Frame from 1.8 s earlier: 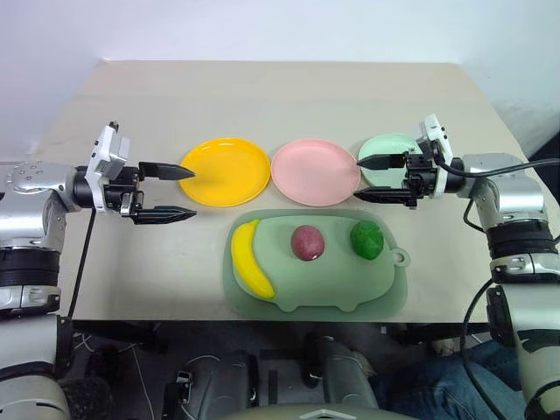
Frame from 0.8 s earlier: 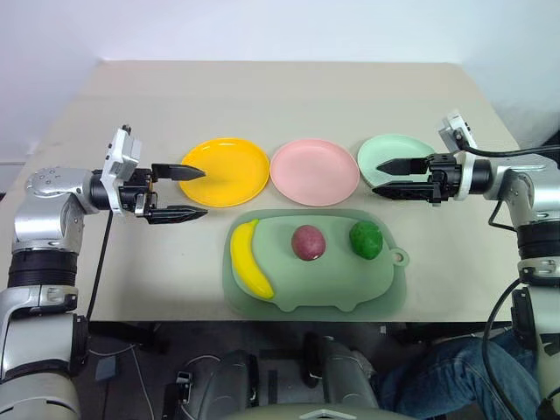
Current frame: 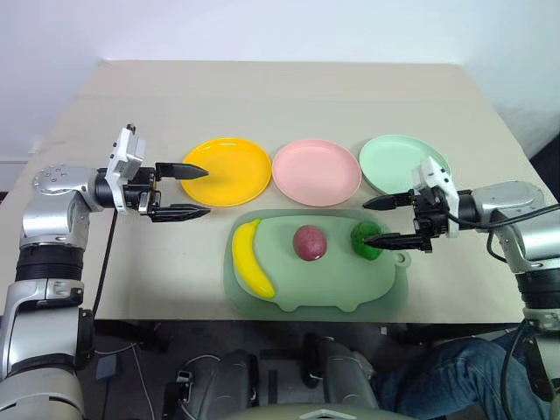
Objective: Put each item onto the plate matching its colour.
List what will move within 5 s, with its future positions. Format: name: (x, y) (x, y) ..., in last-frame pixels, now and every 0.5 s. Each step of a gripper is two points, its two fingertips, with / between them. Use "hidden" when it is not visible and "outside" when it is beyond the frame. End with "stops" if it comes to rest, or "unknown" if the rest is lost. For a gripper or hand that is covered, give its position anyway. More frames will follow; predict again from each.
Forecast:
green lime: (367, 240) (367, 240) (357, 241) (348, 238) (342, 238) (342, 237) (345, 230) (366, 180) (387, 154) (392, 159) (391, 160)
left gripper: (209, 172)/(211, 210) (207, 174)/(209, 211) (207, 173)/(208, 211) (206, 175)/(207, 212) (206, 175)/(207, 212) (203, 176)/(205, 212) (202, 175)/(203, 212) (200, 188)/(198, 227) (198, 199)/(193, 240) stops
right gripper: (362, 206)/(362, 241) (356, 218)/(359, 255) (354, 222)/(357, 261) (354, 220)/(356, 255) (348, 217)/(349, 251) (343, 218)/(343, 252) (347, 212)/(343, 243) (371, 167)/(357, 192) (393, 146)/(373, 164) (379, 152)/(362, 171) (338, 166)/(328, 192)

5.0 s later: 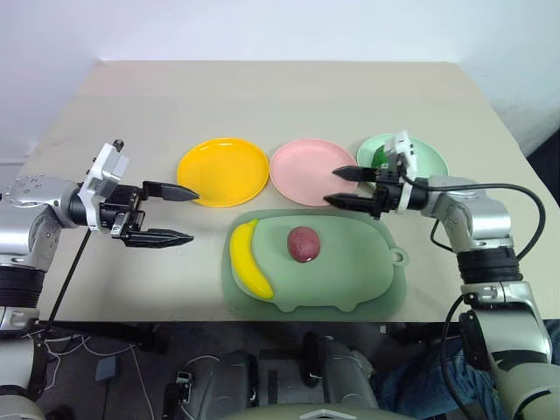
purple passion fruit: (305, 244) (305, 244) (305, 244) (306, 240) (321, 170) (321, 171) (327, 181) stops
left gripper: (200, 196)/(194, 237) (200, 196)/(194, 237) (197, 197)/(192, 238) (182, 202)/(175, 243) (168, 205)/(161, 248) (168, 206)/(161, 249) (170, 203)/(163, 246) (175, 200)/(169, 243) (198, 193)/(199, 226) (226, 201)/(231, 234) (241, 204)/(248, 240)
right gripper: (332, 171)/(323, 198) (313, 199)/(307, 231) (302, 220)/(298, 254) (303, 222)/(298, 252) (327, 155)/(310, 177) (327, 154)/(308, 176) (317, 137)/(300, 161) (317, 182)/(312, 213) (374, 191)/(372, 224) (382, 186)/(379, 218) (381, 182)/(376, 213)

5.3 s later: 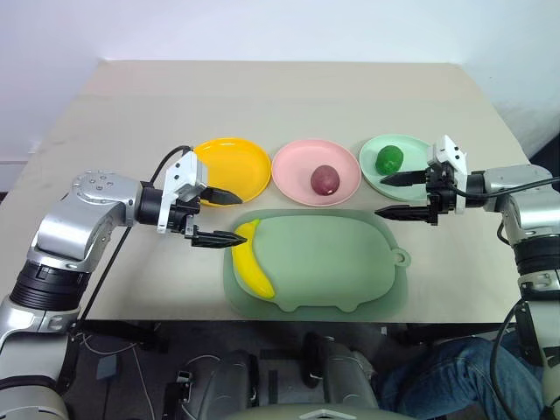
yellow banana: (247, 261) (247, 261) (247, 261) (248, 260) (250, 260) (250, 260) (250, 260) (251, 259) (254, 258) (257, 257) (257, 254)
left gripper: (242, 201)/(248, 240) (236, 187)/(239, 228) (232, 184)/(228, 229) (239, 199)/(226, 242) (251, 212)/(231, 253) (258, 224)/(234, 262) (264, 232)/(234, 266) (266, 235)/(239, 264) (264, 246)/(244, 266) (261, 257)/(249, 267) (256, 259)/(249, 267)

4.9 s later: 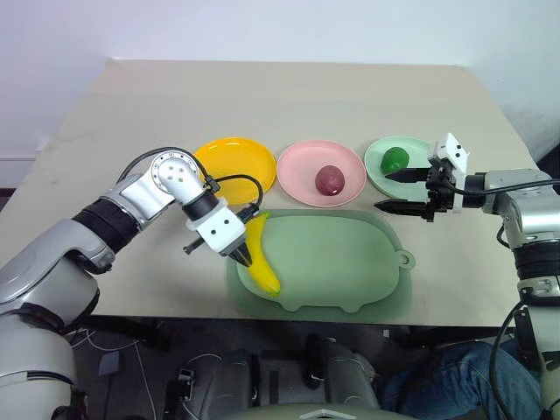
yellow banana: (256, 255) (262, 253) (262, 253) (266, 246) (271, 238) (285, 154) (240, 145) (225, 152) (234, 165) (234, 170) (234, 171)
left gripper: (252, 262)/(248, 266) (272, 249)/(249, 273) (269, 246)/(239, 272) (273, 240)/(250, 263) (277, 231)/(263, 251) (283, 146)/(286, 171) (235, 139)/(246, 158) (217, 151)/(230, 166) (217, 155)/(239, 175) (216, 135)/(237, 159) (241, 121)/(255, 147)
right gripper: (384, 176)/(374, 205) (385, 174)/(373, 203) (385, 174)/(373, 202) (385, 172)/(373, 201) (386, 171)/(373, 200) (380, 166)/(371, 195) (371, 170)/(374, 204) (368, 171)/(373, 206) (368, 170)/(372, 204) (368, 168)/(371, 202) (370, 165)/(372, 197)

